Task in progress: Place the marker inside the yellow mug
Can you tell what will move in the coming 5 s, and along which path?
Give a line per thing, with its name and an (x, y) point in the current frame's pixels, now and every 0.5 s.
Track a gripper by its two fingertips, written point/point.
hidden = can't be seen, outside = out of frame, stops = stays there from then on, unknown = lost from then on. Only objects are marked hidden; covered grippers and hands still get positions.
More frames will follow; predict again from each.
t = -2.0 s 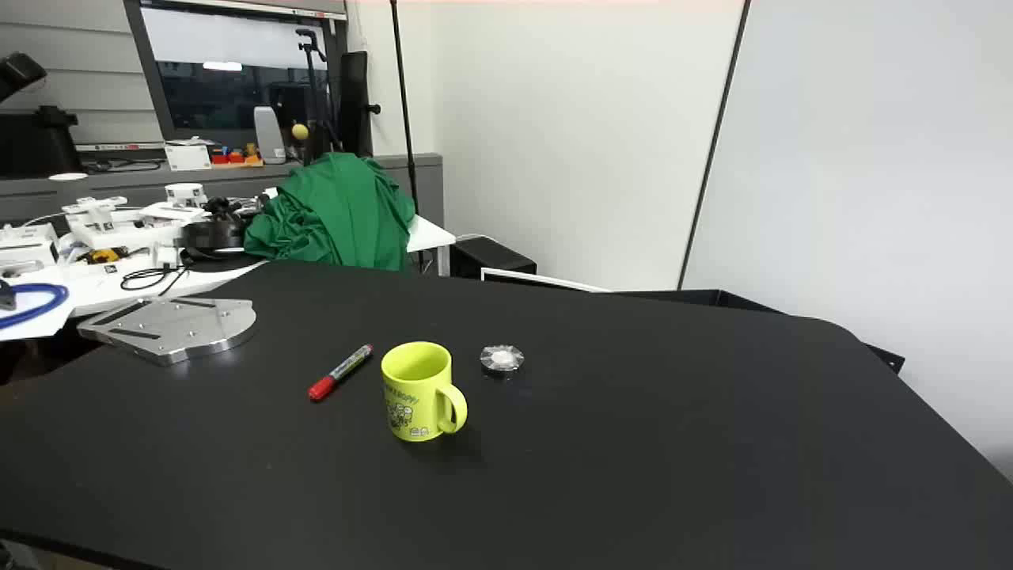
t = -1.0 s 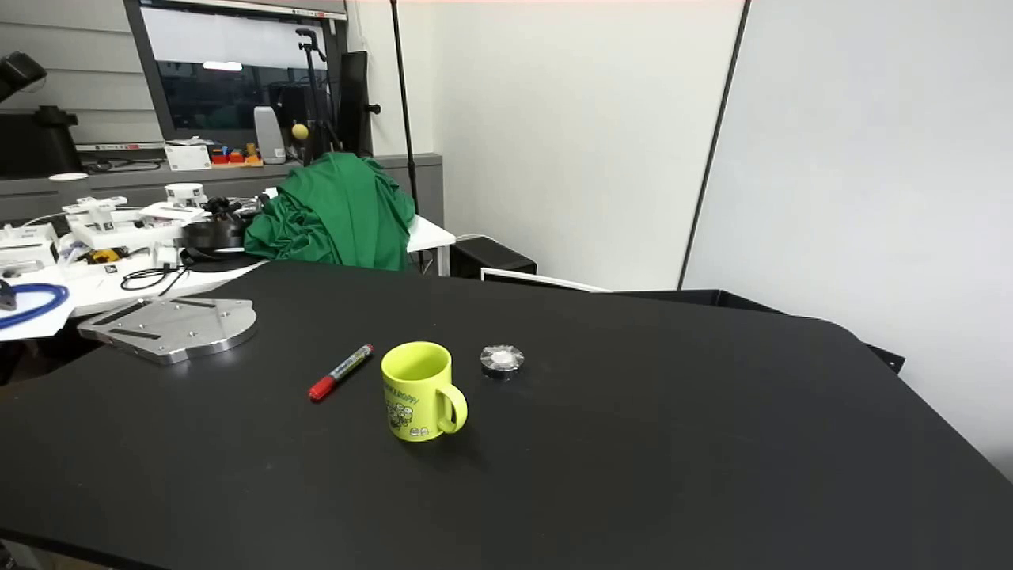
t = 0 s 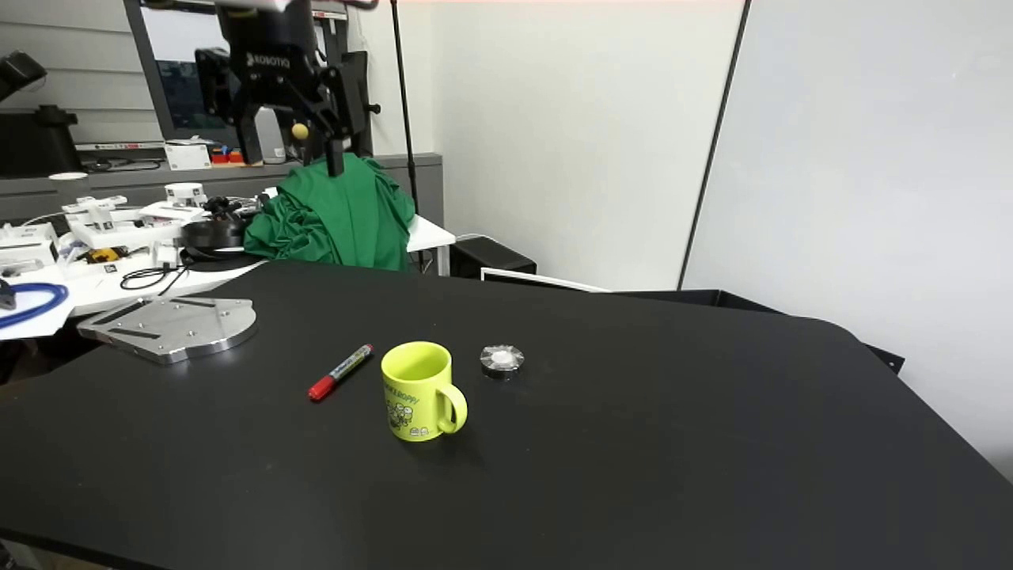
red-capped marker: (340, 372) (340, 372) (340, 372) (340, 372) (340, 372) (340, 372) (340, 372) (340, 372) (341, 372) (350, 376) (364, 377)
gripper: (335, 172)/(259, 162) (338, 200)/(264, 189) (357, 186)/(298, 177) (367, 247)/(320, 235) (357, 306)/(309, 295) (347, 336)/(297, 324) (352, 356)/(302, 342) (364, 372)/(316, 357) (370, 382)/(322, 367) (371, 389)/(340, 379) (369, 384)/(358, 381)

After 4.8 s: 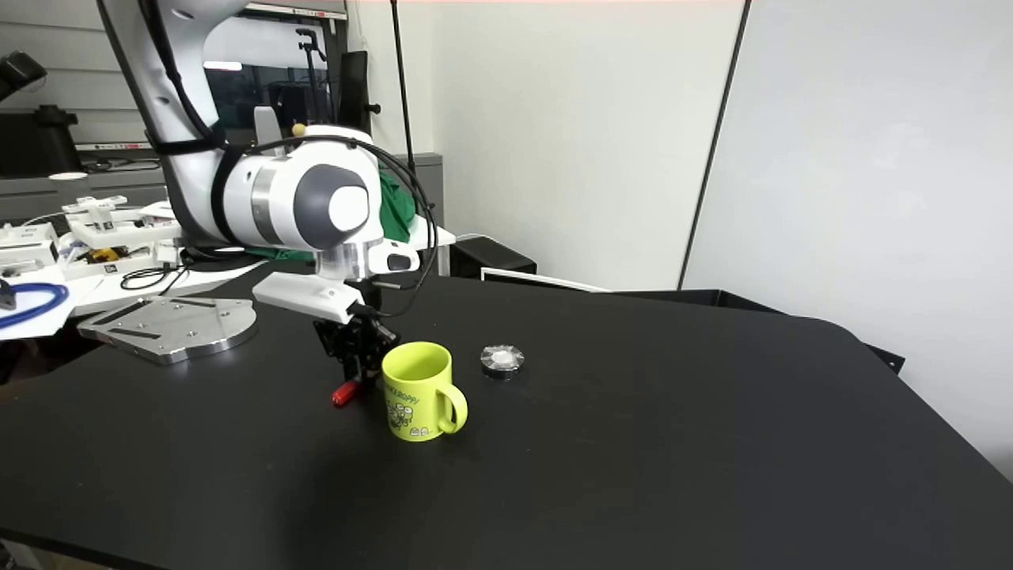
red-capped marker: (361, 378) (369, 371) (365, 308) (373, 268) (390, 284) (391, 308) (394, 322) (398, 336) (401, 351) (403, 366) (405, 377)
gripper: (370, 386)/(353, 380) (373, 381)/(363, 377) (358, 324)/(349, 319) (364, 266)/(357, 259) (391, 297)/(388, 288) (378, 310)/(377, 301) (381, 316)/(381, 307) (387, 341)/(388, 331) (374, 296)/(372, 269) (323, 283)/(308, 247) (329, 286)/(314, 248)

